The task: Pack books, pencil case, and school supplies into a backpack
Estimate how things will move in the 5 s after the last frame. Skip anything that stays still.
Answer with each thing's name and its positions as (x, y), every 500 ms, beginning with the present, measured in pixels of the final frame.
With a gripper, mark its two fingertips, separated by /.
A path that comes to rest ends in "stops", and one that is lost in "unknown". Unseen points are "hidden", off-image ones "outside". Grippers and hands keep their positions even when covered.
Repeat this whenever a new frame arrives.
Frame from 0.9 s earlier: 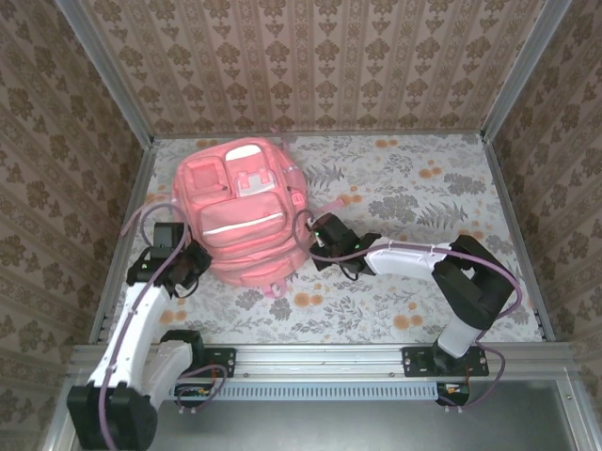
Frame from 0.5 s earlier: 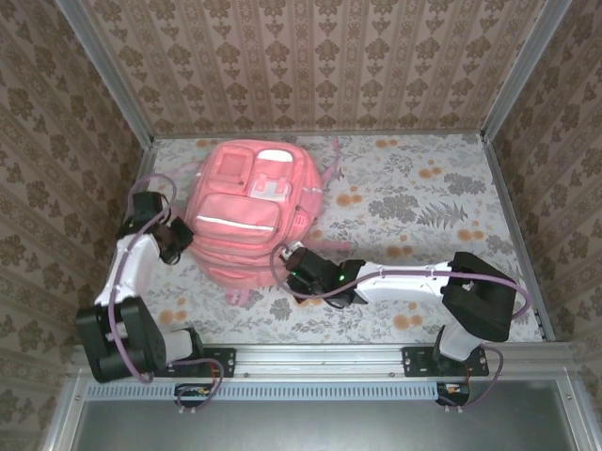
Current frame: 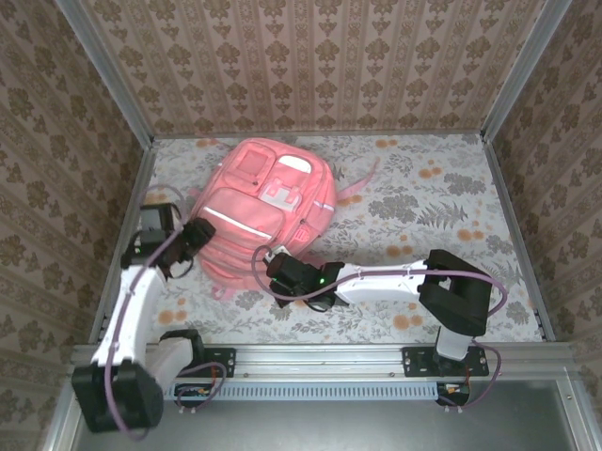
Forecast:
pink backpack: (262, 212) (262, 212) (259, 212) (260, 208) (269, 203) (282, 202) (287, 202) stops
robot's left gripper: (201, 239)/(212, 227) (241, 274)/(254, 257) (243, 264)/(243, 264) (242, 261)/(242, 261) (274, 250)/(275, 250) (307, 240)/(326, 227) (246, 207)/(278, 193) (159, 236)/(192, 221) (174, 217)/(207, 211) (181, 216)/(213, 213) (182, 212)/(214, 210)
robot's right gripper: (276, 281)/(276, 280) (276, 281)/(276, 280) (281, 279)/(282, 278) (322, 242)/(322, 242) (338, 224)/(342, 224) (355, 202)/(388, 202) (385, 210)/(421, 213) (397, 218)/(434, 217) (412, 207)/(446, 209) (408, 209)/(442, 210) (407, 209)/(441, 210)

